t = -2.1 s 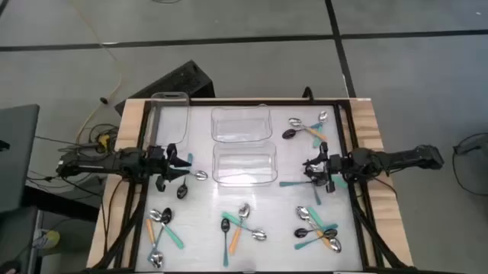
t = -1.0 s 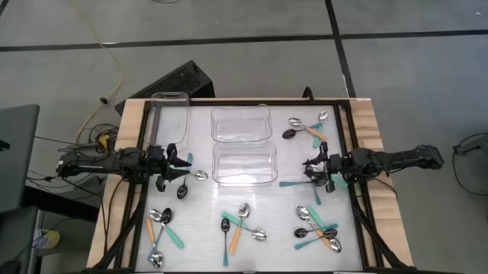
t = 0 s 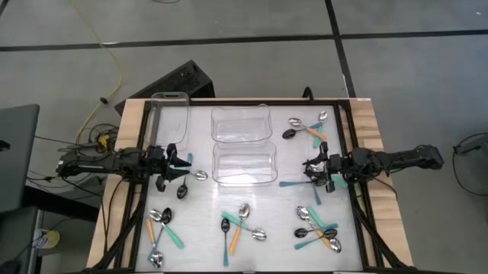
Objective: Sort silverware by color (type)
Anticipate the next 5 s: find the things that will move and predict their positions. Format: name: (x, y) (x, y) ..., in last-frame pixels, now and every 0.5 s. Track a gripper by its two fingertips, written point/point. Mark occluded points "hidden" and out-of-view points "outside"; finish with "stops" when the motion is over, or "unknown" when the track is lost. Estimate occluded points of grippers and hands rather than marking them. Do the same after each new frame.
robot's left gripper: (191, 167)/(190, 172) (191, 167)/(190, 172) (191, 158)/(191, 164) (185, 144)/(186, 151) (193, 144)/(194, 150) stops
robot's right gripper: (303, 173)/(302, 164) (303, 173)/(302, 164) (303, 173)/(302, 164) (307, 146)/(310, 138) (297, 145)/(300, 139) (302, 184)/(303, 177) (314, 191)/(319, 186) (312, 189)/(318, 185) (311, 184)/(312, 184) (310, 165)/(310, 165) (255, 146)/(255, 146)

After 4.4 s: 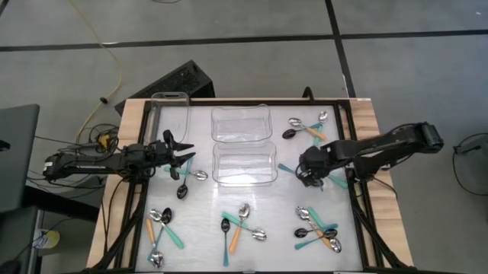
black spoon with blue handle: (313, 174) hidden hidden hidden (241, 167) stops
silver spoon with mint handle: (327, 174) (327, 174) (327, 174) (327, 174) (327, 174) (326, 175) (325, 176) (322, 174) (314, 157) hidden hidden
robot's right gripper: (313, 173)/(313, 173) (264, 143)/(264, 143) (243, 157)/(243, 157) (248, 162)/(247, 157) (274, 161)/(275, 153) (304, 167)/(308, 162) (320, 171)/(325, 166) (319, 177)/(323, 172) (313, 162)/(314, 161) (264, 120)/(264, 119) (236, 122)/(236, 121)

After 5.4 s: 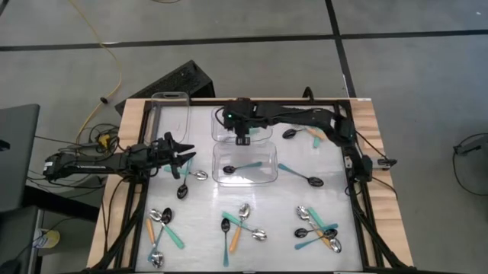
black spoon with blue handle: (314, 230) (314, 230) (314, 230) (314, 230) (314, 230) (315, 230) (311, 225) (286, 196) (250, 168) (242, 168) (239, 167)
robot's right gripper: (237, 126)/(237, 119) (266, 144)/(268, 133) (296, 190)/(300, 181) (304, 229)/(307, 219) (307, 236)/(307, 228) (315, 235)/(314, 228) (308, 227)/(308, 227) (281, 197)/(281, 197) (242, 170)/(242, 169) (239, 164)/(239, 161) (253, 170)/(253, 160)

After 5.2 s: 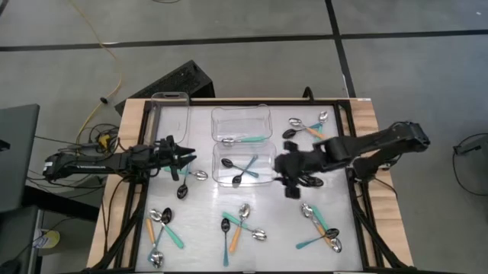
silver spoon with mint handle: (319, 129) (319, 129) (319, 129) (319, 129) (319, 129) (319, 130) (318, 131) (318, 128) (315, 108) (284, 104) (250, 121)
robot's right gripper: (273, 180)/(273, 170) (303, 206)/(306, 199) (309, 168)/(314, 164) (315, 130)/(321, 130) (317, 127)/(323, 127) (318, 130)/(323, 130) (320, 135)/(325, 134) (319, 134)/(321, 134) (319, 109)/(322, 108) (268, 112)/(269, 109) (246, 124)/(246, 121)

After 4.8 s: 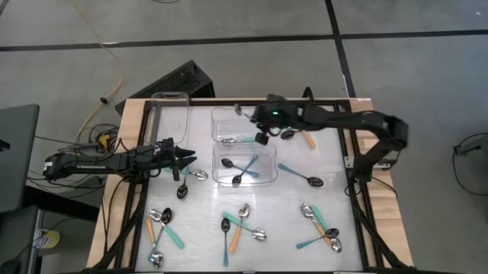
silver spoon with mint handle: (254, 119) (243, 124) (242, 134) stops
robot's left gripper: (195, 152)/(197, 157) (195, 153)/(197, 157) (195, 150)/(196, 155) (192, 175)/(191, 181) (188, 217)/(187, 221) (179, 246)/(176, 250) (195, 232)/(192, 236) (198, 227)/(195, 231) (216, 228)/(214, 232) (213, 225)/(206, 237) (177, 225)/(171, 238)
robot's right gripper: (250, 120)/(251, 118) (244, 128)/(245, 124) (255, 134)/(258, 124) (267, 179)/(271, 168) (263, 222)/(266, 211) (260, 221)/(264, 210) (257, 213)/(261, 202) stops

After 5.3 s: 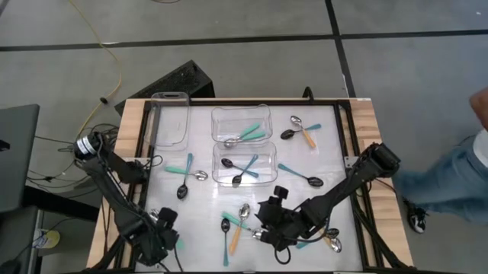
silver spoon with mint handle: (167, 229) (167, 229) (167, 229) (176, 220) (206, 178) (237, 129) (244, 125) (248, 128) stops
robot's left gripper: (171, 233)/(165, 245) (176, 230)/(170, 241) (172, 227)/(168, 235) (180, 224)/(178, 227) (221, 178)/(220, 180) (252, 123)/(252, 125) (247, 122)/(247, 125) (240, 118)/(238, 128) (224, 125)/(224, 134) (212, 135)/(212, 143) (217, 139)/(217, 147)
robot's right gripper: (255, 213)/(258, 203) (253, 213)/(257, 202) (255, 218)/(258, 207) (259, 221)/(262, 210) (267, 206)/(269, 195) (284, 193)/(286, 183) (288, 183)/(289, 173) (293, 176)/(293, 166) (301, 166)/(304, 157) (303, 169)/(306, 161) (305, 173)/(307, 165)

